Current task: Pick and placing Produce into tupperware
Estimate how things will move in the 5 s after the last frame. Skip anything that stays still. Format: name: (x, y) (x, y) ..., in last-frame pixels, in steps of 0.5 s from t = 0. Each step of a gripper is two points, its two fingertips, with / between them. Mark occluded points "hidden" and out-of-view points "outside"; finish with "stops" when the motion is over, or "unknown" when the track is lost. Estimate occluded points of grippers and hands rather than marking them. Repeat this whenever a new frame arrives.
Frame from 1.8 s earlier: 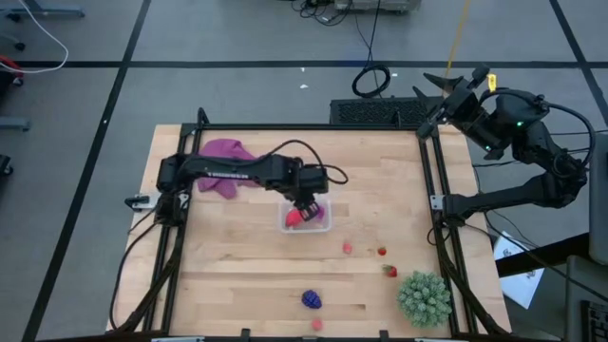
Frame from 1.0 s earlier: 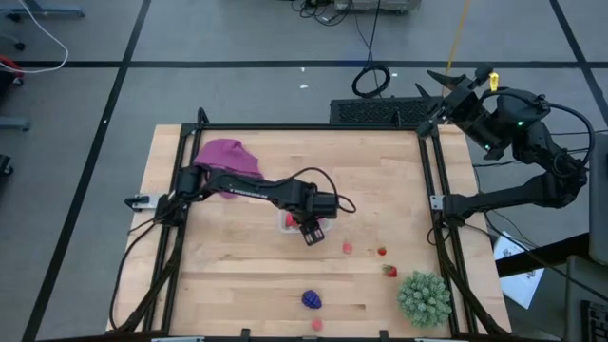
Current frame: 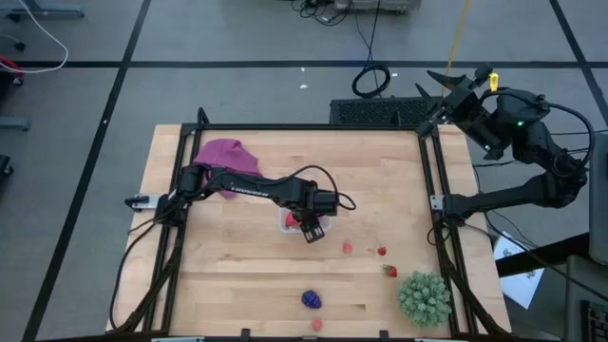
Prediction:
robot's left gripper: (306, 214)/(309, 223) (305, 210)/(310, 221) (304, 194)/(310, 207) (263, 166)/(272, 179) (252, 173)/(261, 187) (252, 168)/(260, 182) (249, 160)/(257, 174) stops
robot's right gripper: (416, 83)/(427, 72) (416, 83)/(427, 72) (416, 83)/(427, 72) (397, 111)/(404, 100) (360, 173)/(359, 161) (370, 216)/(369, 205) (371, 226)/(371, 216) (365, 229)/(365, 219) (352, 243)/(351, 233) (345, 257)/(344, 247) (338, 272)/(335, 261)

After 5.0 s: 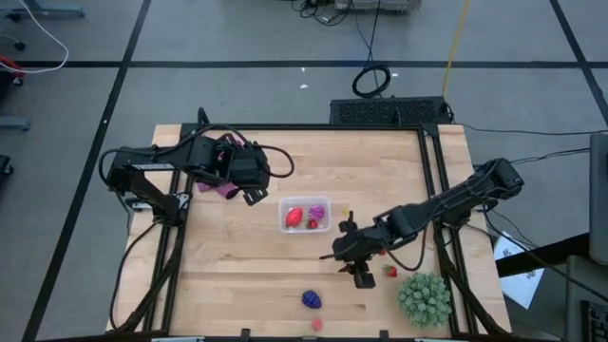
robot's right gripper: (338, 272)/(335, 261) (328, 272)/(325, 261) (319, 279)/(316, 268) (308, 292)/(310, 282) (319, 280)/(323, 270) (340, 254)/(344, 245) (347, 248)/(349, 239) (346, 248)/(348, 238) (350, 249)/(352, 238) (348, 252)/(350, 238) (345, 250)/(347, 237)

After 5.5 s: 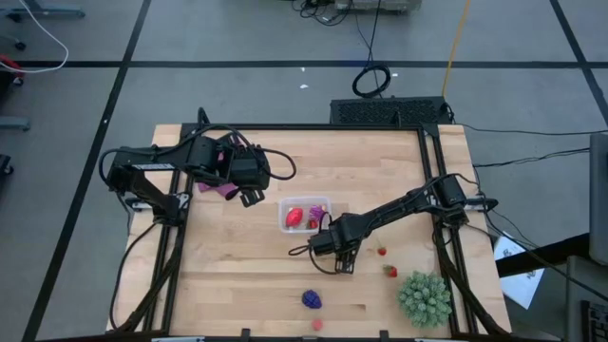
robot's left gripper: (250, 160)/(257, 175) (250, 160)/(257, 175) (250, 160)/(257, 175) (250, 159)/(257, 174) (251, 157)/(256, 172) (241, 132)/(247, 147) (228, 121)/(237, 136) (229, 122)/(237, 137) (229, 122)/(237, 137) (229, 122)/(237, 137) (235, 135)/(242, 150)
robot's right gripper: (347, 253)/(348, 239) (347, 250)/(349, 241) (351, 247)/(352, 241) (346, 241)/(347, 234) (317, 218)/(318, 212) (304, 213)/(305, 207) (301, 217)/(302, 211) (303, 220)/(303, 215) (304, 222)/(304, 215) (303, 223)/(304, 214) (301, 198)/(301, 187)

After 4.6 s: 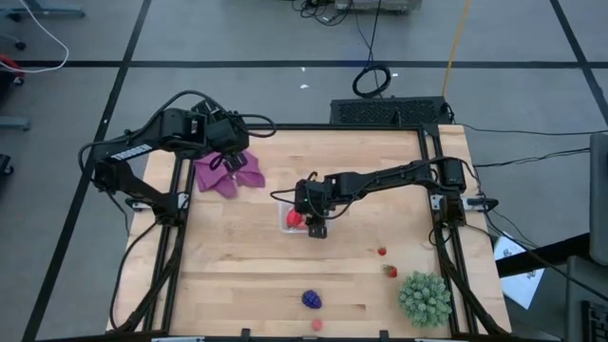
robot's left gripper: (230, 124)/(238, 138) (237, 140)/(244, 155) (267, 216)/(269, 233) (291, 280)/(290, 298) (309, 297)/(307, 314) (307, 288)/(303, 304) (312, 285)/(307, 301) stops
robot's right gripper: (304, 222)/(304, 213) (305, 184)/(306, 173) (338, 160)/(341, 148) (340, 159)/(343, 147) (341, 160)/(344, 148) (338, 157)/(341, 145) stops

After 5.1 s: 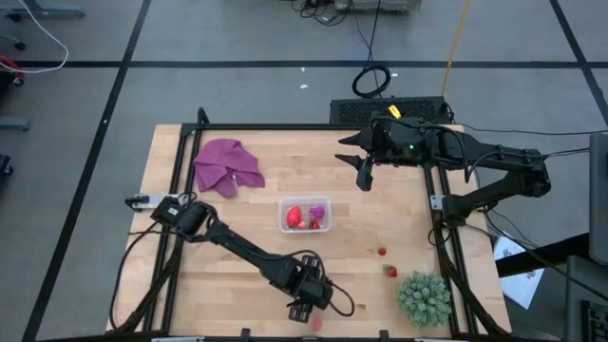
robot's left gripper: (316, 284)/(312, 302) (320, 281)/(316, 300) (320, 281)/(316, 300) (326, 275)/(321, 293) (328, 278)/(325, 296) (333, 277)/(340, 295) (334, 280)/(348, 290) (351, 286)/(364, 295) (345, 265)/(360, 273) (318, 263)/(335, 268) (313, 268)/(330, 273)
robot's right gripper: (336, 154)/(339, 142) (336, 154)/(339, 142) (336, 154)/(339, 142) (336, 154)/(339, 142) (336, 154)/(339, 142) (336, 156)/(339, 143) (351, 149)/(354, 136) (373, 146)/(376, 133) (372, 147)/(375, 133) (365, 149)/(367, 135) (353, 151)/(356, 138)

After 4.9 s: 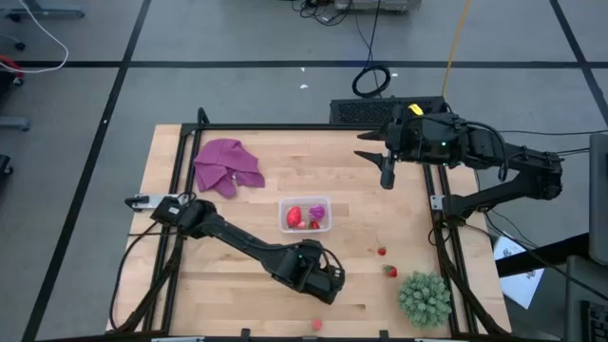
robot's left gripper: (313, 268)/(330, 273) (320, 270)/(336, 277) (322, 280)/(338, 286) (319, 282)/(335, 288) (317, 285)/(333, 291) (316, 281)/(332, 287) (315, 280)/(331, 287) (317, 282)/(333, 289) (317, 282)/(333, 289) (316, 280)/(335, 289) (320, 282)/(340, 292)

